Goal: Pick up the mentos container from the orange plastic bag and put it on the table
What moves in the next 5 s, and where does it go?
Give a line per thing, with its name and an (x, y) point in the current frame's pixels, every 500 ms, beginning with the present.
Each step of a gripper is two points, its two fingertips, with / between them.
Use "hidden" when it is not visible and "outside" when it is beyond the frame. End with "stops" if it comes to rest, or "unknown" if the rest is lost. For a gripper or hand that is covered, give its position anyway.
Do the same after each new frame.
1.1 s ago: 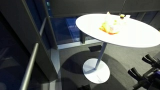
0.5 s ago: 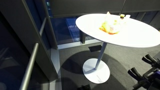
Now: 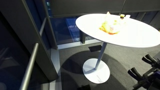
gripper: outside outside outside outside outside (141, 2)/(130, 2) (130, 14)/(120, 14) (123, 21)/(114, 21) (122, 24)/(113, 24) (120, 26)/(112, 26) (119, 28)/(111, 28)

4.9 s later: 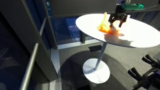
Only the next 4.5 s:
white mentos container with blue lid: (112, 29) (113, 29) (113, 24) (114, 19) (115, 13) (126, 13) (136, 17) (137, 23) (136, 28) (135, 30)
gripper: (119, 27)/(111, 27) (119, 29)/(110, 29) (118, 30)/(111, 30) (116, 24)/(110, 24) (120, 15)/(113, 14) (130, 14)/(123, 13) (140, 19)/(133, 18) (142, 25)/(134, 24) (140, 29)/(133, 30) (143, 27)/(132, 27)

